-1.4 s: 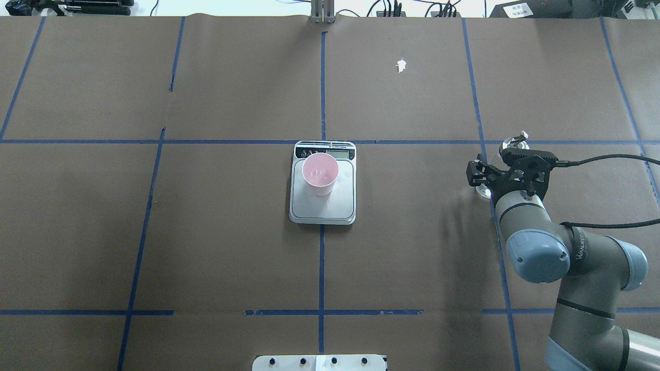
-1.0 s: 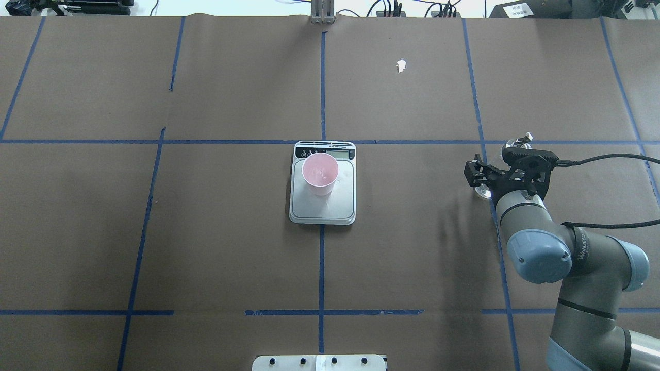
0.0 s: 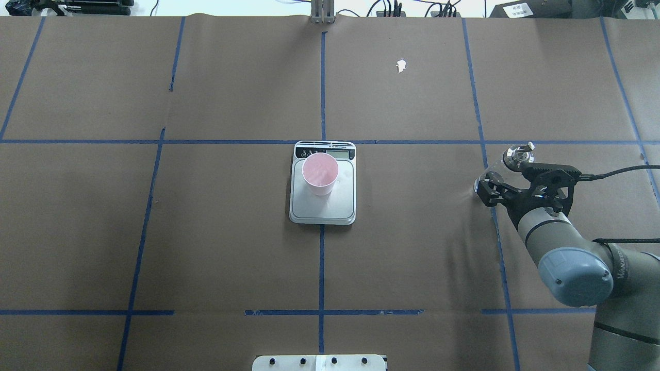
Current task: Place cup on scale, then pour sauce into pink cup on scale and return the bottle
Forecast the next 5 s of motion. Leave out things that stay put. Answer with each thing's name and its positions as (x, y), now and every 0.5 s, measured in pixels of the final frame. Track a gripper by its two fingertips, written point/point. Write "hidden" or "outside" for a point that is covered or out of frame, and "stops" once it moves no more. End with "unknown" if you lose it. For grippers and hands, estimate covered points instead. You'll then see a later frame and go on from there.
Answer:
robot's right gripper: (489, 177)/(531, 181) (506, 197)/(550, 199) (535, 209)/(591, 210) (563, 187)/(623, 183) (612, 136)/outside outside outside outside outside outside outside

